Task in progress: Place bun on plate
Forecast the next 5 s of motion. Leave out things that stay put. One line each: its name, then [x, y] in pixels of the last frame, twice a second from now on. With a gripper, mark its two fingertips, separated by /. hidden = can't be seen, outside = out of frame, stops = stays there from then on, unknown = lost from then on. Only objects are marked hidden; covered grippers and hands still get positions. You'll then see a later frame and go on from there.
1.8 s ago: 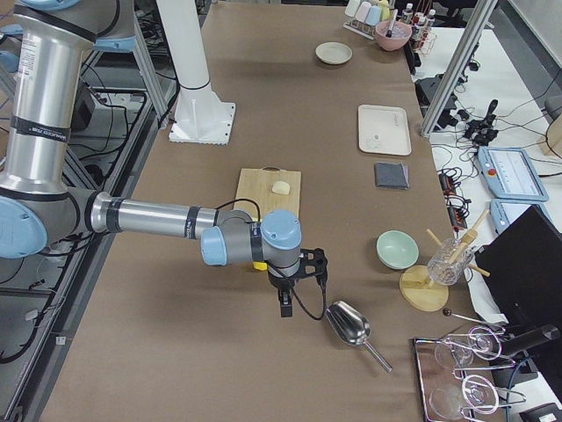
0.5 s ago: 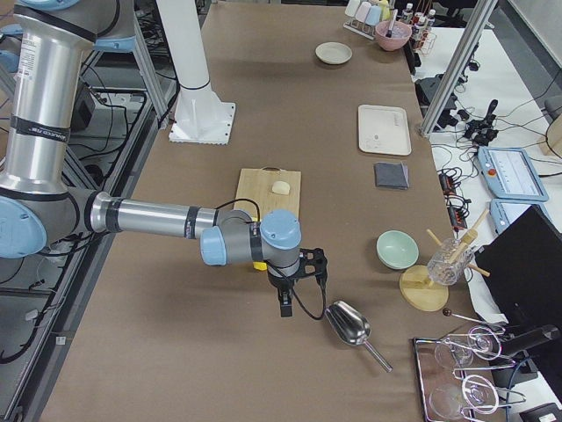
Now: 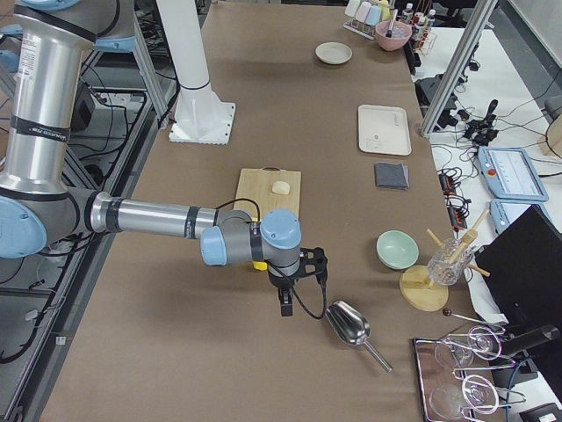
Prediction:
cream round plate: [334, 53] [334, 53] [334, 53] [334, 53] [334, 53] [334, 53] [334, 53] [334, 53] [333, 54] [333, 55] [328, 71]
robot's left gripper: outside outside outside outside outside/[301, 6] [317, 12]/[314, 19] [325, 33]/[323, 39] [325, 42]/[323, 48] [326, 46]/[325, 49] [329, 45]/[329, 45] [333, 55]/[333, 55]
robot's right gripper: [284, 281]/[287, 311] [284, 280]/[286, 310] [283, 275]/[285, 305] [283, 271]/[286, 301] [284, 271]/[288, 301] [284, 271]/[287, 301] [283, 272]/[286, 302] [282, 273]/[286, 303] [283, 272]/[287, 301] [289, 262]/[293, 290] [303, 223]/[306, 249]

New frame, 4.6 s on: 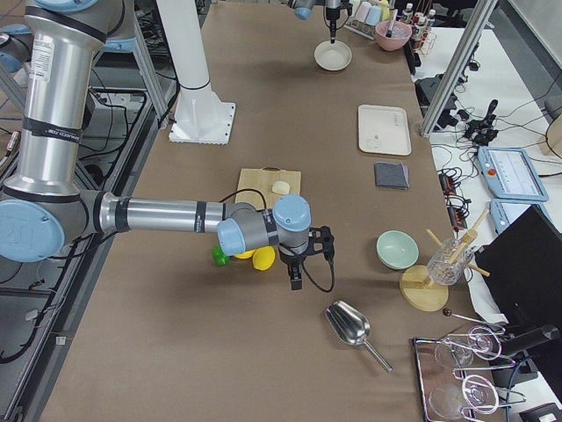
cream round plate: [333, 55] [326, 76] [319, 96] [314, 110] [310, 117] [309, 121] stops
pale bun: [281, 187] [281, 187] [281, 187] [281, 187] [281, 187] [281, 187] [281, 187] [281, 187] [291, 168] [302, 148] [311, 130]
robot's left gripper: [331, 45]/[331, 45] [331, 59]/[331, 59] [315, 84]/[315, 84] [306, 102]/[306, 102] [304, 106]/[304, 106] [303, 108]/[304, 109] [303, 109]/[304, 111] [302, 104]/[305, 112] [303, 103]/[307, 111] [305, 85]/[308, 92] [305, 70]/[306, 77]
robot's right gripper: [292, 255]/[296, 283] [305, 214]/[307, 238] [295, 179]/[296, 200] [282, 176]/[282, 195] [277, 179]/[276, 197] [280, 178]/[279, 197] [283, 181]/[282, 196] [283, 185]/[283, 195] [287, 182]/[286, 188] [299, 155]/[299, 162] [314, 126]/[314, 132]

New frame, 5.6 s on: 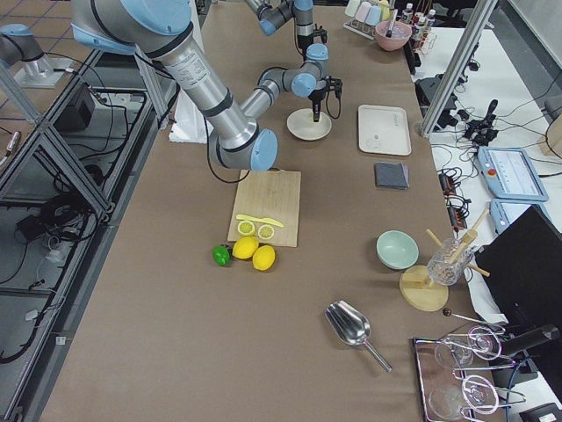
robot's left gripper: [305, 68]/[306, 76] [305, 68]/[306, 76] [305, 68]/[306, 76] [309, 63]/[310, 70] [316, 28]/[315, 35] [307, 5]/[306, 12] [303, 3]/[302, 10] stops
robot's right gripper: [316, 116]/[316, 122] [315, 118]/[315, 123] [313, 117]/[313, 125] [315, 114]/[315, 128] [318, 149]/[323, 167] [321, 218]/[331, 241] [311, 258]/[322, 285] [308, 261]/[318, 289] [296, 268]/[304, 297] [286, 271]/[293, 301] [285, 268]/[292, 297]

